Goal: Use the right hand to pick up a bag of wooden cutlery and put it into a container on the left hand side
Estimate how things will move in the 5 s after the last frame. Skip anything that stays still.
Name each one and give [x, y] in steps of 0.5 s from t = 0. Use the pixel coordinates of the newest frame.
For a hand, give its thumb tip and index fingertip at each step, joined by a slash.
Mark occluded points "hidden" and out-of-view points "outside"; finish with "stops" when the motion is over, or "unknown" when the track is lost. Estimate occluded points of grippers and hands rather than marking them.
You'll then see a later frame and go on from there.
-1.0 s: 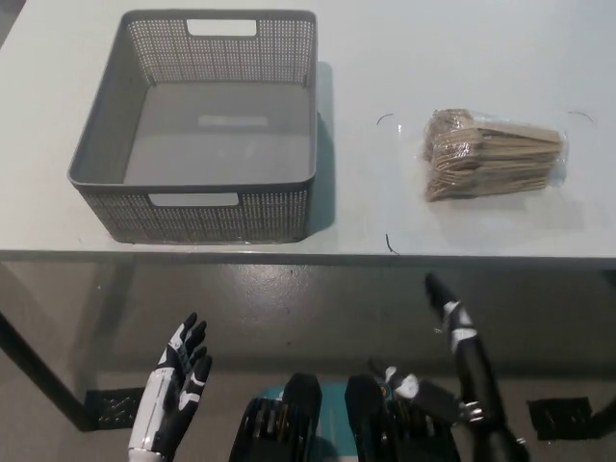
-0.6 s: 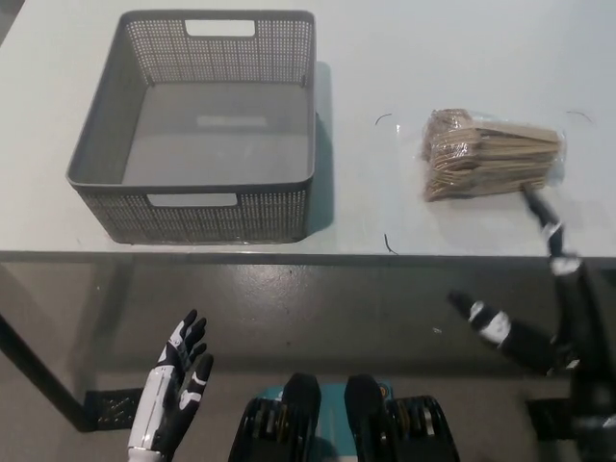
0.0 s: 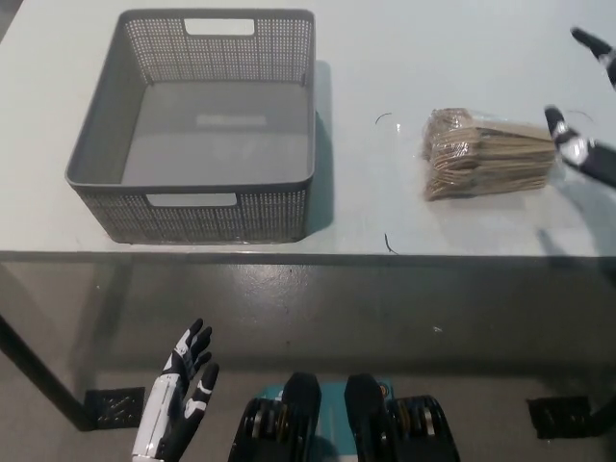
clear bag of wooden cutlery: [492, 156] [492, 156] [492, 156] [492, 156] [489, 156] [483, 151] [476, 167] [472, 171] [458, 161] [448, 130] [384, 32]
left robot hand: [215, 365]/[200, 320] [217, 369]/[204, 321] [220, 371]/[210, 322] [225, 373]/[213, 324] [232, 376]/[218, 327] [241, 377]/[223, 325] [251, 363]/[233, 309] [254, 354]/[238, 300] [259, 351]/[241, 295] [258, 352]/[241, 297] [258, 358]/[242, 303]
right robot hand: [550, 109]/[574, 31] [500, 105]/[512, 38] [495, 137]/[497, 85] [504, 157]/[500, 107] [510, 169]/[504, 125] [501, 159]/[499, 115] [475, 182]/[472, 130] [469, 187]/[466, 136] [450, 169]/[458, 114] [448, 123]/[457, 75] [391, 14]/[409, 0]

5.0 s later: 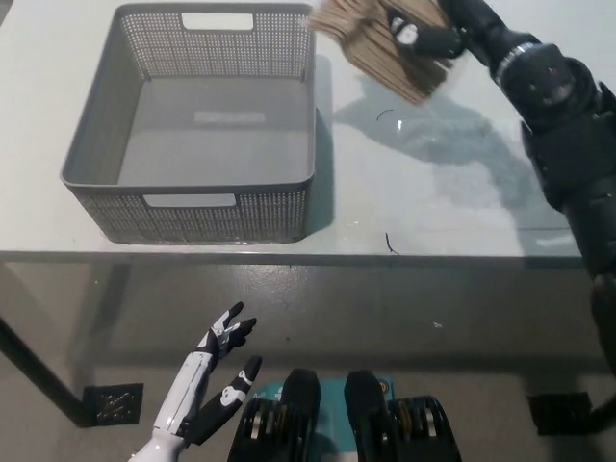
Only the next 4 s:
clear bag of wooden cutlery: [384, 32] [229, 30] [154, 98] [174, 156] [178, 167] stops
left robot hand: [258, 358]/[242, 303] [262, 367]/[244, 312] [268, 378]/[251, 323] [273, 379]/[257, 323] [268, 378]/[259, 323] [251, 372]/[257, 323] [232, 353]/[242, 306] [226, 321]/[235, 276] [231, 317]/[240, 275]
right robot hand: [391, 14]/[409, 0] [237, 7]/[255, 0] [165, 64]/[180, 0] [197, 80]/[221, 0] [263, 54]/[311, 0] [361, 199]/[403, 108] [416, 400]/[463, 313] [373, 379]/[419, 297] [368, 362]/[422, 278]

